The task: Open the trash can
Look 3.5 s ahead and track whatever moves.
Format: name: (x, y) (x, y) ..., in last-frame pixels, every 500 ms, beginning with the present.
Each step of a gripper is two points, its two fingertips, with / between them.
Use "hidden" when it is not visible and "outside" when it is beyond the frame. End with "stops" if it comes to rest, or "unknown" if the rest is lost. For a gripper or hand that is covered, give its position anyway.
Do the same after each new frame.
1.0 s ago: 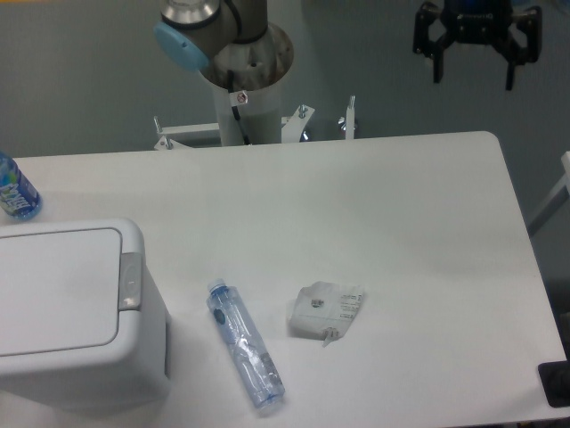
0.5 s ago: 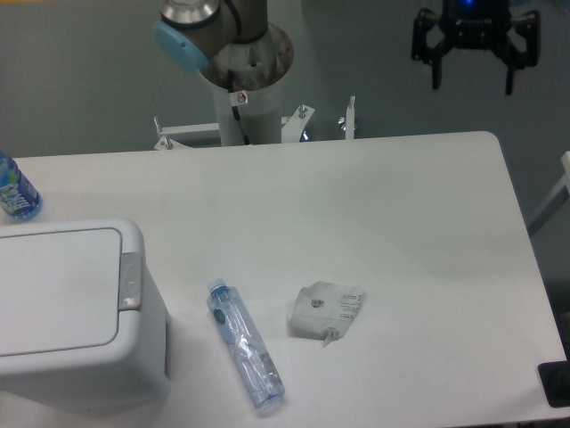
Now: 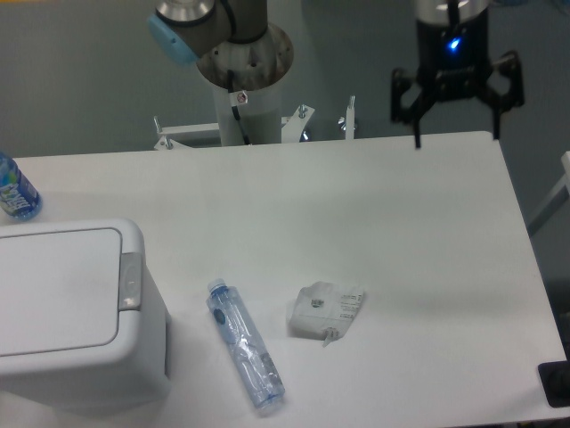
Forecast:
gripper: (495, 133)/(424, 141) (403, 209)/(334, 223) (300, 263)/(231, 269) (227, 285)/(155, 286) (213, 286)/(140, 286) stops

